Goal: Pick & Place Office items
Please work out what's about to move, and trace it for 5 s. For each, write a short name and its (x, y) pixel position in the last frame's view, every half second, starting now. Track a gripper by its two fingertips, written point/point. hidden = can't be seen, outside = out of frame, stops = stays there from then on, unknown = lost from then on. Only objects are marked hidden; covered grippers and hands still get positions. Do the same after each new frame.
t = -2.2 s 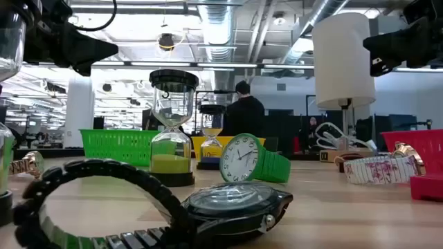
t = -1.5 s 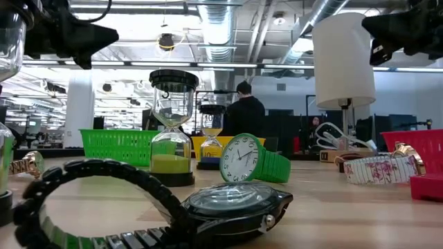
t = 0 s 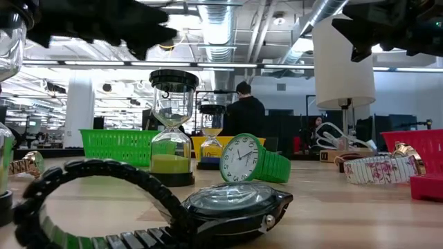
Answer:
small hourglass marked 10: (211, 137) (211, 137) (211, 137) (211, 137) (206, 126) (194, 98) (181, 70) (143, 101) (122, 125) (117, 137) (118, 136)
robot's left gripper: (180, 35)/(173, 23) (219, 76)/(216, 66) (224, 113)/(223, 110) (224, 115)/(222, 111) (221, 119)/(220, 116) (223, 102)/(221, 97) (190, 50)/(188, 43) (151, 74)/(150, 69) (129, 116)/(130, 114) (127, 119)/(128, 118) (136, 99)/(139, 99)
robot's right gripper: (341, 11)/(332, 22) (341, 16)/(332, 26) (341, 16)/(332, 27) (341, 16)/(332, 27) (340, 22)/(331, 32) (340, 22)/(331, 32) (340, 23)/(331, 33) stops

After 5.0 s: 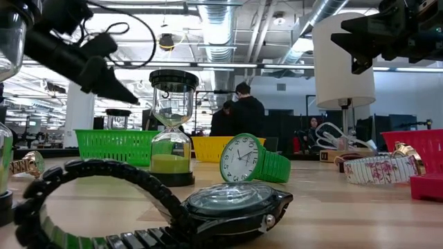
rose gold watch: (24, 165) (24, 165) (24, 165) (24, 165) (24, 165) (33, 159) (86, 116) (165, 53) (191, 72) (216, 91) (232, 103)
robot's left gripper: (136, 99)/(139, 99) (146, 54)/(142, 47) (133, 67)/(114, 57) (101, 106)/(68, 86) (52, 162)/(9, 157) (56, 169)/(45, 170) (121, 97)/(120, 97) (176, 48)/(176, 48) (198, 24)/(198, 23) (237, 61)/(237, 61) (240, 115)/(240, 115)
robot's right gripper: (340, 26)/(331, 37) (340, 27)/(331, 38) (336, 42)/(327, 52) (335, 19)/(327, 24) (336, 9)/(330, 12) (337, 8)/(329, 14) stops

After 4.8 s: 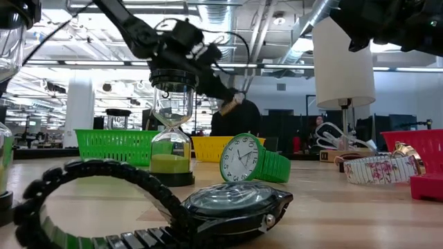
robot's left gripper: (238, 100)/(238, 100) (237, 124)/(237, 124) (230, 129)/(232, 131) (234, 88)/(236, 87) (214, 45)/(215, 42) (180, 51)/(179, 47) (167, 35)/(165, 30) (167, 32)/(165, 27) (169, 27)/(166, 21) stops
robot's right gripper: (337, 5)/(330, 13) (337, 5)/(329, 13) (337, 5)/(329, 14) (333, 16)/(325, 25) (313, 21)/(307, 30) (283, 40)/(281, 46) (270, 65)/(269, 73) (294, 74)/(292, 83) (296, 74)/(294, 83) (312, 92)/(312, 100) (331, 130)/(329, 132)

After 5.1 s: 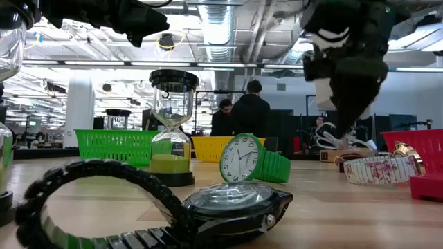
small dark watch: (361, 167) (361, 167) (361, 167) (361, 167) (361, 167) (357, 159) (364, 123) (424, 92) hidden hidden hidden
robot's left gripper: (169, 26)/(167, 21) (169, 24)/(167, 19) (170, 23)/(167, 18) (170, 22)/(168, 17) (170, 21)/(168, 15) (170, 19)/(168, 13) (170, 19)/(168, 13) (171, 18)/(168, 13) (171, 16)/(169, 11) stops
robot's right gripper: (339, 138)/(339, 139) (358, 149)/(360, 149) (359, 162)/(362, 161) (366, 179)/(368, 176) (364, 178)/(366, 175) (362, 175)/(364, 174) (366, 115)/(364, 116) outside outside outside outside

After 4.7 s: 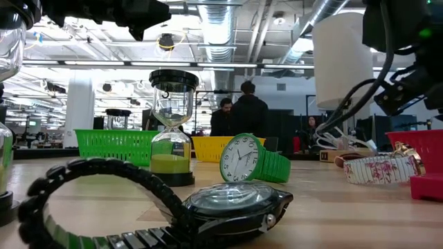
robot's left gripper: (171, 16)/(169, 10) (171, 12)/(169, 6) (173, 14)/(171, 8) (173, 14)/(171, 8) (181, 13)/(175, 5) outside outside outside outside (238, 41)/(218, 7) (221, 78)/(201, 56)
robot's right gripper: outside outside (370, 56)/(350, 71) (326, 24)/(315, 36) (305, 46)/(298, 55) (295, 53)/(292, 57) (293, 45)/(291, 52) (291, 33)/(290, 36) (288, 30)/(287, 35) (272, 39)/(273, 44) (251, 46)/(253, 50)

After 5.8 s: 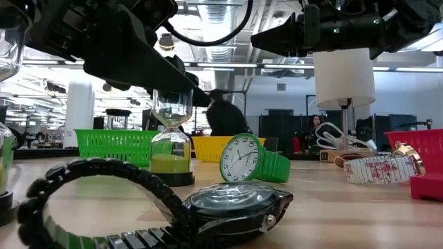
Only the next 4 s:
hourglass marked 5: (172, 128) (172, 128) (176, 109) (179, 151) (173, 160) stops
green watch: (255, 160) (255, 160) (255, 160) (262, 160) (269, 161) stops
robot's left gripper: (208, 103)/(189, 91) (205, 101)/(190, 92) (208, 82)/(195, 70) (183, 40)/(177, 29) (183, 73)/(174, 64) (188, 115)/(177, 112) (190, 116)/(180, 112) (186, 114)/(163, 110) (182, 117)/(139, 113)

